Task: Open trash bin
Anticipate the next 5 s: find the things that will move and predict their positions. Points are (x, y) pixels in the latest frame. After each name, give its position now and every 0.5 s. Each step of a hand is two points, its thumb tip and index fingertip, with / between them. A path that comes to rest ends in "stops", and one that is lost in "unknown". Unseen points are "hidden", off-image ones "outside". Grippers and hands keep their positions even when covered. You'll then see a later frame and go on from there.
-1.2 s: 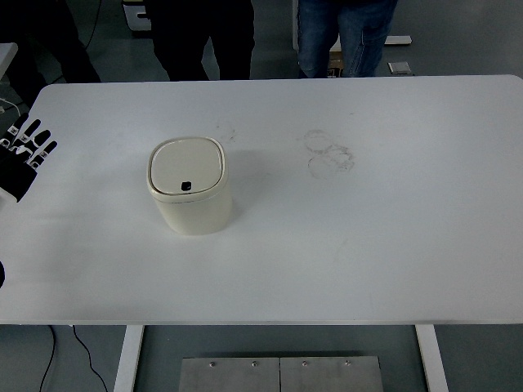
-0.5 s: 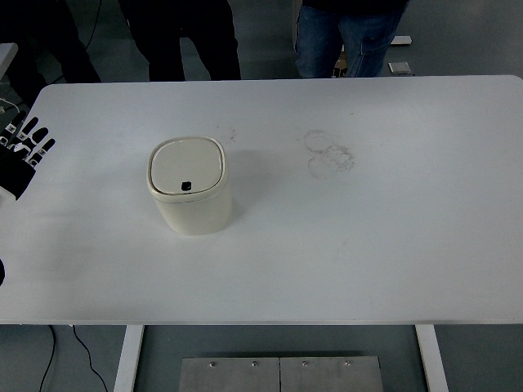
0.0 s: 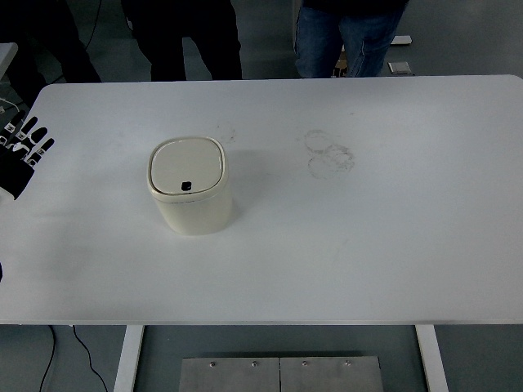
cream trash bin: (190, 185) (190, 185) (190, 185) (190, 185) (189, 186) (189, 187) (189, 187) (187, 188) (188, 187) (186, 179) (186, 174)
black and white robot hand: (46, 129)/(53, 140) (54, 96)/(47, 85) (101, 108)/(92, 99) (135, 142)/(126, 116) (156, 184)/(159, 144) (159, 219)/(168, 176) (158, 222)/(167, 179) (157, 226)/(166, 182) (157, 213)/(165, 169) (147, 148)/(146, 120) (87, 98)/(89, 80)

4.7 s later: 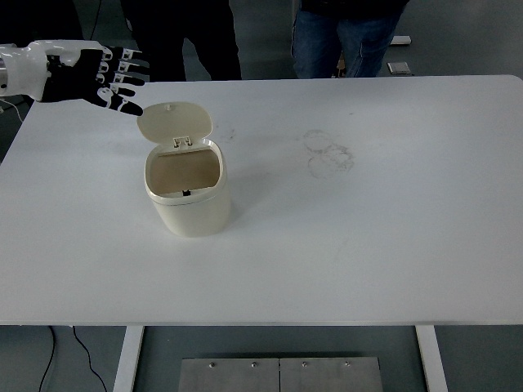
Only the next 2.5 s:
black and white robot hand: (141, 113)/(134, 94) (52, 88)/(60, 71) (34, 102)/(40, 96) (27, 111)/(35, 118) (24, 112)/(32, 124) (21, 111)/(29, 123)

